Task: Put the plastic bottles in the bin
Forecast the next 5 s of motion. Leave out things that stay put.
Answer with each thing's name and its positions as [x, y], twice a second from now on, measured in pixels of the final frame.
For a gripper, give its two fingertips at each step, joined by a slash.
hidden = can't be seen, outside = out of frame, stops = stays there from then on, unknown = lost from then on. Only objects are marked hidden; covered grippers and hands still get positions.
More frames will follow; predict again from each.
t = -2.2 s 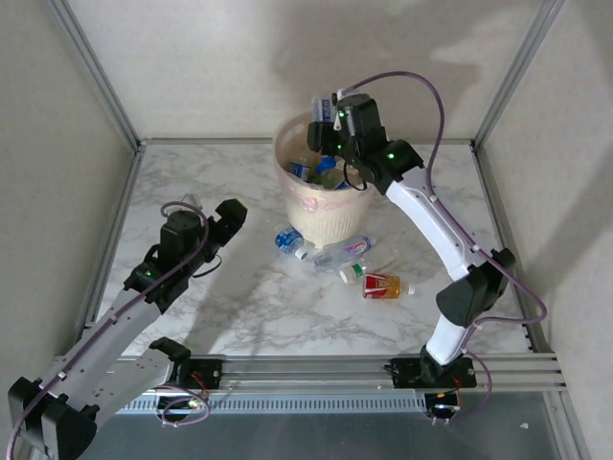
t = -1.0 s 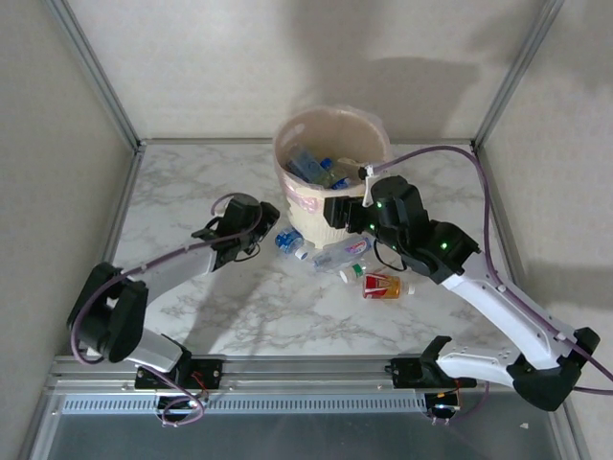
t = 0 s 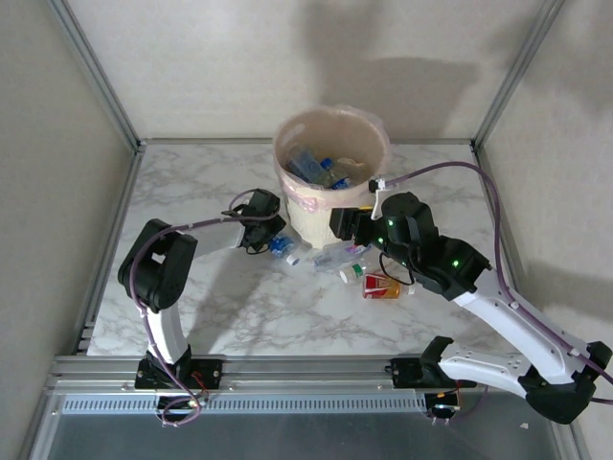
clear bottle with blue label and white cap: [276, 241] [266, 251] [264, 241] [265, 229] [269, 228] [287, 197] [308, 158] [329, 120] [329, 138] [339, 173] [347, 173]
robot's left gripper: [262, 233]/[276, 218] [255, 241]/[267, 228] [251, 228]/[261, 214] [254, 209]/[260, 196] [258, 204]/[262, 191] [257, 207]/[263, 191] [231, 202]/[240, 178] [223, 206]/[235, 181] [224, 208]/[238, 185] [227, 212]/[241, 189] [230, 213]/[244, 192]
robot's right gripper: [336, 208]/[361, 207] [339, 210]/[364, 209] [318, 217]/[341, 212] [278, 233]/[304, 227] [258, 237]/[284, 231] [257, 236]/[275, 232] [266, 208]/[286, 204] [316, 125]/[338, 128] [314, 142]/[341, 143] [323, 146]/[354, 147] [374, 202]/[405, 210]

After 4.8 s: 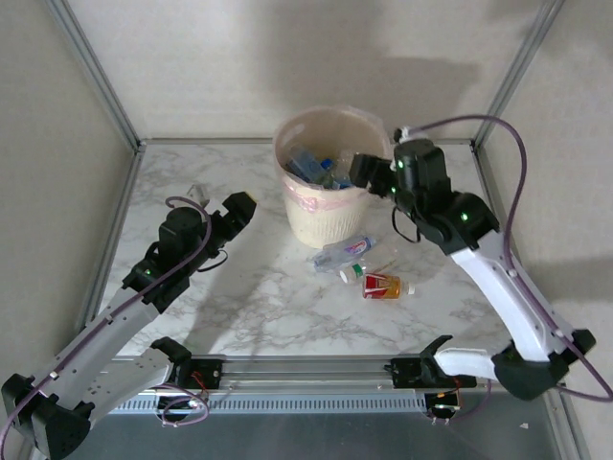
orange bottle with red label: [387, 287] [387, 287] [387, 287] [384, 285] [385, 286] [386, 288] [392, 266] [388, 147] [348, 121] [330, 153] [324, 177]
robot's left gripper: [229, 213]/[242, 191] [233, 216]/[246, 196] [234, 221]/[249, 202] [235, 224]/[249, 205] stops
robot's right gripper: [360, 158]/[394, 164] [380, 251]/[410, 264] [375, 259]/[402, 278] [377, 270]/[403, 289] [373, 274]/[399, 293] [374, 282]/[393, 295] [383, 272]/[398, 283] [398, 138]/[416, 148] [338, 127]/[358, 130] [309, 129]/[341, 132] [368, 146]/[402, 156]

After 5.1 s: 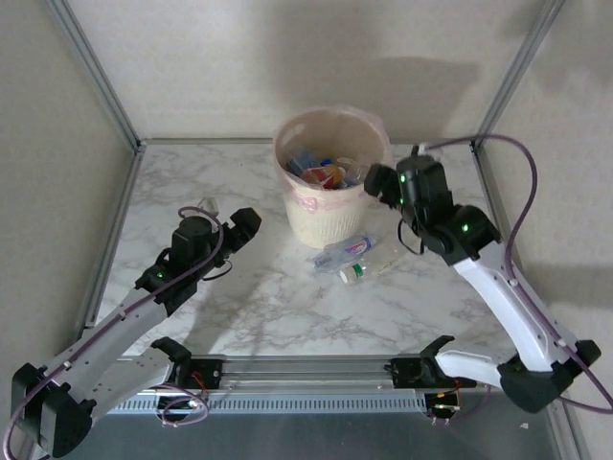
clear bottle with green neck band: [372, 263] [372, 263] [372, 263] [372, 263] [377, 263] [387, 257] [398, 209] [372, 152] [345, 139] [333, 146] [326, 150]
robot's left gripper: [235, 226]/[249, 207] [234, 228]/[249, 209] [234, 230]/[249, 211] [234, 231]/[249, 212] [234, 231]/[249, 213] [234, 233]/[249, 214] [235, 234]/[249, 216] [235, 235]/[249, 216] [248, 250]/[264, 232] [267, 260]/[288, 247] [268, 256]/[287, 244]
robot's right gripper: [378, 169]/[411, 181] [386, 243]/[413, 261] [374, 241]/[399, 261] [373, 246]/[396, 265] [376, 248]/[392, 262] [387, 253]/[402, 265] [411, 187]/[428, 200] [377, 122]/[393, 135] [336, 102]/[355, 119] [344, 107]/[368, 125] [390, 204]/[413, 221]

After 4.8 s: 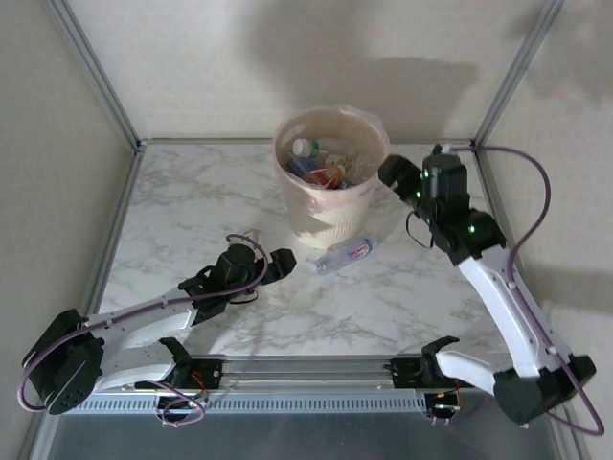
clear bottle with pink and purple label: [346, 256] [346, 256] [344, 256] [336, 258] [327, 260] [321, 261] [320, 261] [319, 260] [309, 258] [300, 257] [297, 257]
robot's left gripper: [269, 259]/[289, 247] [260, 250]/[277, 237] [257, 256]/[273, 241] [260, 264]/[277, 250] [261, 263]/[278, 249] [254, 257]/[271, 242] [245, 254]/[260, 238] [241, 254]/[256, 237] [240, 253]/[255, 237] [239, 252]/[254, 236] [236, 251]/[250, 234]
robot's right gripper: [390, 162]/[414, 179] [375, 240]/[395, 257] [382, 236]/[391, 246] [377, 229]/[384, 235] [365, 244]/[372, 249] [340, 279]/[350, 284] [331, 266]/[361, 266] [325, 258]/[354, 254] [310, 272]/[335, 264] [295, 274]/[318, 266] [296, 281]/[323, 271]

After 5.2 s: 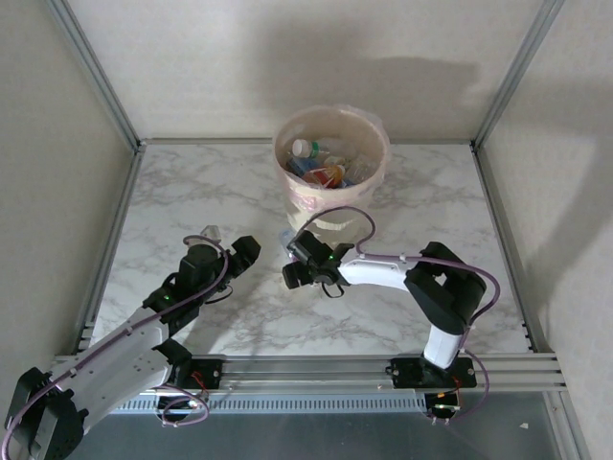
pale blue bottle with dark blue label: [307, 170] [304, 163] [304, 164] [304, 164] [304, 164] [304, 164] [301, 164] [299, 173] stops
orange bottle with red label: [325, 177] [320, 172] [320, 172] [320, 172] [320, 172] [320, 172] [319, 172] [317, 183] stops
clear bottle with pink and purple label: [297, 257] [300, 261] [285, 217] [322, 131] [346, 120] [348, 131] [337, 136] [332, 145] stops
robot's left gripper: [235, 251]/[250, 234] [231, 250]/[245, 233] [227, 245]/[241, 227] [224, 237]/[237, 218] [223, 235]/[236, 216] [221, 234]/[234, 215] [220, 233]/[232, 214] [219, 233]/[232, 214] [218, 229]/[231, 208] [200, 202]/[215, 179] [193, 207]/[208, 185]
robot's right gripper: [292, 274]/[320, 264] [296, 270]/[312, 264] [282, 255]/[299, 248] [332, 127]/[352, 123] [341, 129]/[374, 123] [358, 91]/[377, 91] [340, 108]/[354, 108] [330, 127]/[342, 126] [329, 116]/[359, 115] [354, 123]/[366, 124] [336, 120]/[345, 120]

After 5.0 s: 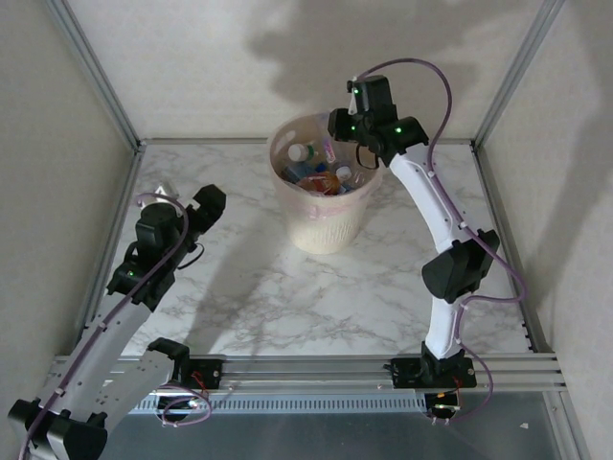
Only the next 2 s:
robot's left gripper: [193, 207]/[208, 185] [195, 204]/[212, 180] [153, 213]/[176, 185] [145, 247]/[173, 223] [162, 230]/[192, 213]
robot's right gripper: [335, 120]/[344, 121] [333, 120]/[356, 121] [416, 206]/[452, 222] [441, 237]/[472, 256] [425, 219]/[458, 228]

